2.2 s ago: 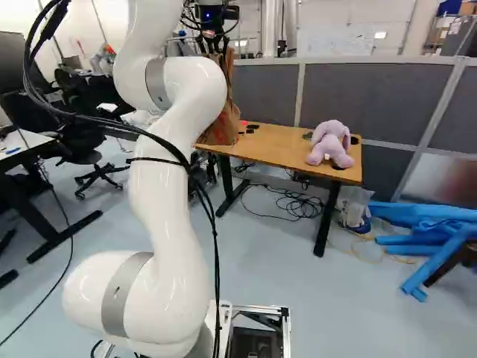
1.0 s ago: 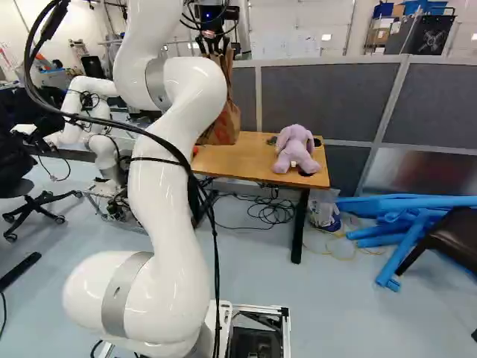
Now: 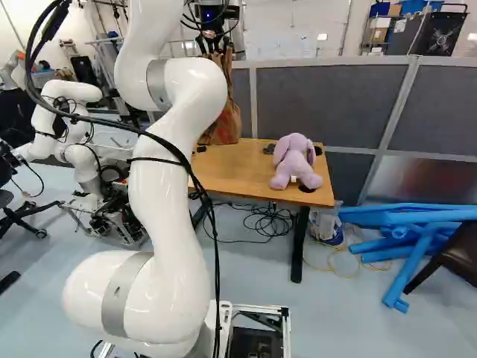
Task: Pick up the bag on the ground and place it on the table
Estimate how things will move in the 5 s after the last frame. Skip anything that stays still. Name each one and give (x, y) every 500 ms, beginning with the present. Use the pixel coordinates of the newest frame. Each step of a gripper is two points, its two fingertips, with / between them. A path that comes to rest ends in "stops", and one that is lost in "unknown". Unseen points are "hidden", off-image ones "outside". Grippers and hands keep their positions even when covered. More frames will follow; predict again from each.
brown paper bag: (219, 103) (219, 103) (219, 105) (219, 114) (221, 123) (222, 132) (225, 142) (228, 151) (229, 155) stops
black gripper with orange fingertips: (213, 66)/(218, 66) (214, 67)/(219, 67) (214, 70)/(220, 70) (216, 78)/(222, 78) (218, 88)/(223, 88) (220, 98)/(225, 98) (223, 110)/(228, 110) (227, 122)/(232, 122) (229, 128)/(234, 128) (227, 131)/(237, 131) (220, 132)/(243, 134)

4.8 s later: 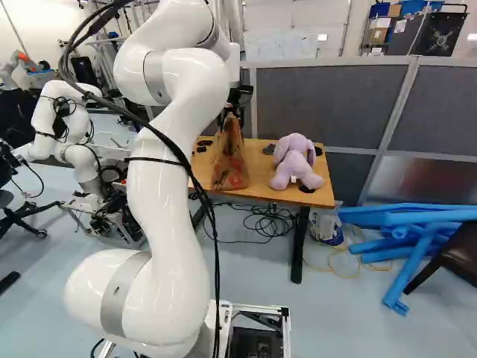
brown paper bag: (230, 155) (230, 154) (230, 153) (230, 153) (230, 153) (230, 153) (230, 153) (230, 152) (232, 149) (235, 145) (237, 141)
black gripper with orange fingertips: (223, 133)/(240, 133) (215, 132)/(247, 136) (215, 131)/(246, 133) (214, 125)/(245, 128) (211, 118)/(244, 121) (207, 112)/(241, 115) (203, 106)/(239, 109) stops

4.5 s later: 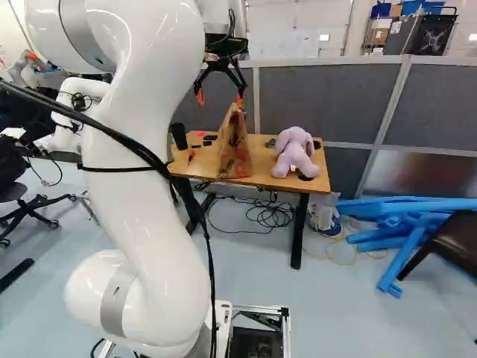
brown paper bag: (235, 145) (237, 141) (239, 137) stops
black gripper with orange fingertips: (202, 105)/(238, 107) (202, 105)/(238, 107) (202, 105)/(238, 107) (202, 106)/(239, 108) (203, 107)/(239, 109) (204, 109)/(240, 111) (206, 115)/(241, 116) (209, 122)/(243, 124) (211, 130)/(244, 132) (213, 136)/(245, 139) (213, 142)/(246, 145)

